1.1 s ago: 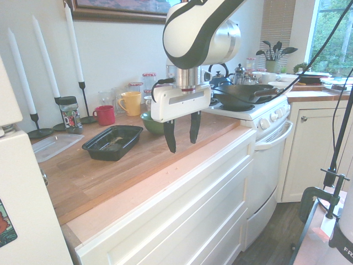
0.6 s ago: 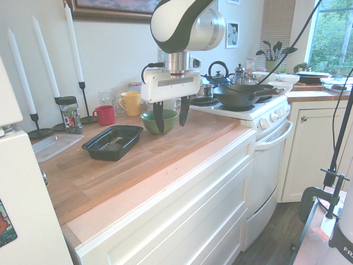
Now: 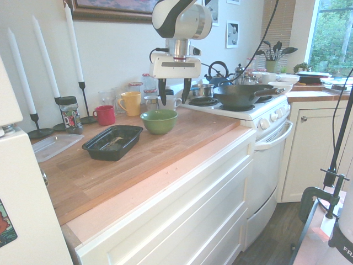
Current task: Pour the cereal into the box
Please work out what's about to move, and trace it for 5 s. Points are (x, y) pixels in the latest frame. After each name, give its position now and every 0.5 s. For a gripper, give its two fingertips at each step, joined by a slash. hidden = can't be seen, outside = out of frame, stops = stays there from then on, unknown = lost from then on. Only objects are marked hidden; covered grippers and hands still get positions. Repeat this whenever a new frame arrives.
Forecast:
green bowl: (159, 121) (159, 121) (159, 121) (159, 121) (159, 121) (157, 118) (155, 114) (148, 102) (135, 98) (132, 99) (131, 104)
brown cereal: hidden hidden hidden hidden hidden hidden hidden (147, 105) (136, 105) (131, 108) (127, 119)
gripper: (183, 102)/(165, 103) (185, 112)/(168, 112) (184, 120)/(168, 121) (180, 121)/(167, 122) (175, 124)/(169, 124) (173, 123)/(171, 123) (171, 113)/(170, 113) (165, 97)/(163, 97) (147, 89)/(145, 89) (144, 84)/(143, 86) (138, 86)/(137, 87)

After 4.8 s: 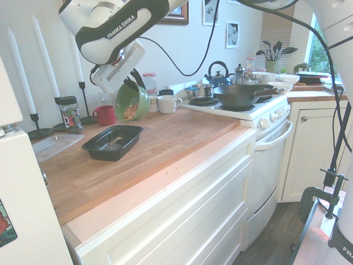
green bowl: (132, 102) (129, 107) (127, 108) (126, 106) (120, 105) (120, 99) (144, 100) (159, 104) (168, 110) (174, 117) (175, 118)
brown cereal: (130, 112) (123, 130) (118, 141) (117, 144) stops
gripper: (142, 87)/(141, 88) (135, 88)/(134, 89) (131, 86)/(131, 88) (125, 83)/(125, 85) (124, 82)/(124, 85) (128, 85)/(127, 86) (167, 92)/(165, 92) (171, 106)/(170, 106) (184, 110)/(183, 110) (186, 119)/(185, 119) (186, 120)/(185, 120)

